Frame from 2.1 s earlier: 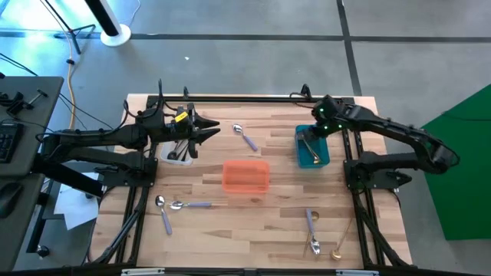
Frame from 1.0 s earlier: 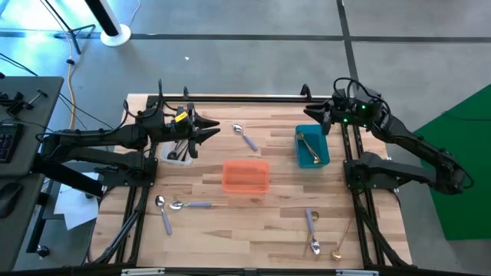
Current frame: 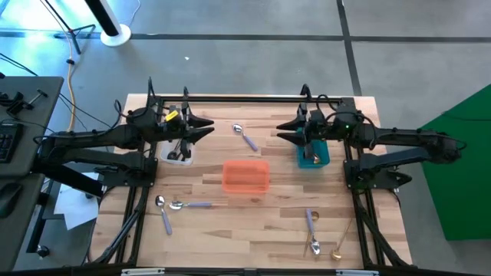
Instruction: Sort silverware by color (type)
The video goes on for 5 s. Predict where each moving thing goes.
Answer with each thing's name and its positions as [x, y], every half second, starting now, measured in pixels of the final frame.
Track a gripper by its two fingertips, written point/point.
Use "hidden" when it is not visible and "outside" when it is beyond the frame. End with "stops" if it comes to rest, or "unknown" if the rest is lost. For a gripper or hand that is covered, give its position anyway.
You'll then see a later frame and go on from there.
robot's right gripper: [277, 134]/[276, 128] [276, 135]/[276, 129] [276, 134]/[276, 129] [276, 134]/[275, 129] [281, 175]/[281, 172] [315, 201]/[319, 201] [335, 219]/[340, 219] [343, 239]/[348, 237] [342, 243]/[347, 242] [342, 240]/[347, 238] [346, 245]/[347, 244]

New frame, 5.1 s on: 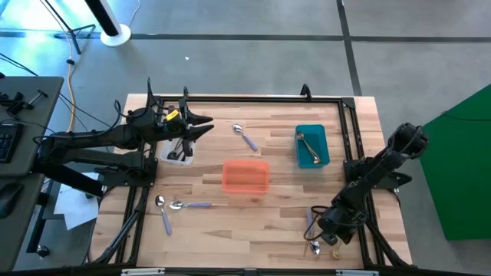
gold spoon: [341, 241] [341, 241] [338, 241] [334, 241] [331, 242] stops
robot's right gripper: [348, 244]/[348, 244] [351, 243]/[351, 243] [349, 240]/[349, 240] [342, 239]/[342, 239] [335, 239]/[335, 239] [341, 238]/[341, 238] [333, 232]/[333, 232] [331, 231]/[331, 231] [330, 232]/[336, 232] stops

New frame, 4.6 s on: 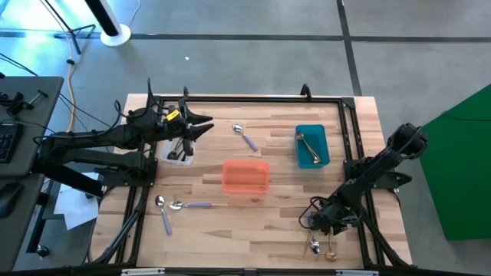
gold spoon: [330, 242] [329, 242] [328, 242] [329, 241] [330, 239] [326, 233] [306, 211] [280, 174] [264, 148] [247, 139] [244, 138]
robot's right gripper: [327, 234]/[335, 234] [328, 234]/[334, 233] [330, 233]/[330, 233] [330, 234]/[330, 234] [331, 234]/[331, 234] [332, 230]/[332, 230] [305, 208]/[305, 208] [279, 168]/[279, 168] [271, 138]/[271, 138] [248, 136]/[248, 136] [243, 135]/[243, 135]

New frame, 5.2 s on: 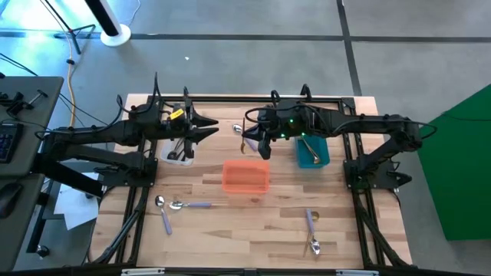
gold spoon: [243, 137] [243, 137] [248, 136] [277, 138] [298, 143] [311, 148] [312, 147] [314, 146] [314, 150] stops
robot's right gripper: [244, 134]/[244, 134] [244, 133]/[244, 133] [248, 133]/[248, 133] [276, 138]/[276, 138] [300, 130]/[300, 130] [318, 142]/[318, 142] [315, 139]/[315, 139] [311, 139]/[311, 139] [310, 145]/[310, 145] stops

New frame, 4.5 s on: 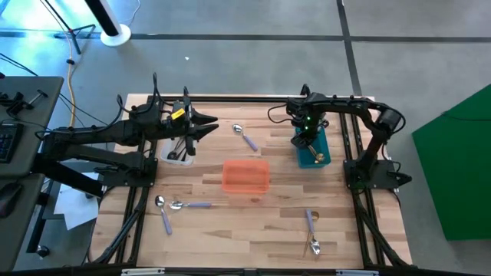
robot's right gripper: [308, 145]/[308, 145] [307, 145]/[307, 145] [306, 145]/[308, 144] [305, 146]/[309, 143] [306, 142]/[311, 139] [312, 128]/[316, 125] [303, 105]/[306, 102] [275, 126]/[274, 119] [272, 133]/[272, 124] stops

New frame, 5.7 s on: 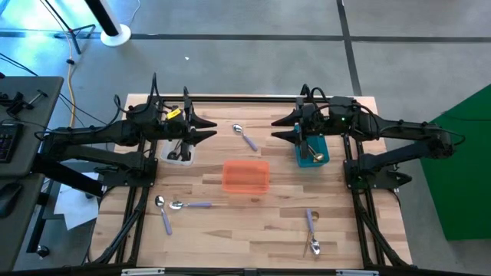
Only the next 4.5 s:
robot's left gripper: [217, 125]/[217, 132] [217, 124]/[217, 130] [200, 178]/[199, 183] [186, 191]/[186, 197] [187, 203]/[187, 208] [187, 203]/[186, 208] [186, 200]/[186, 205] stops

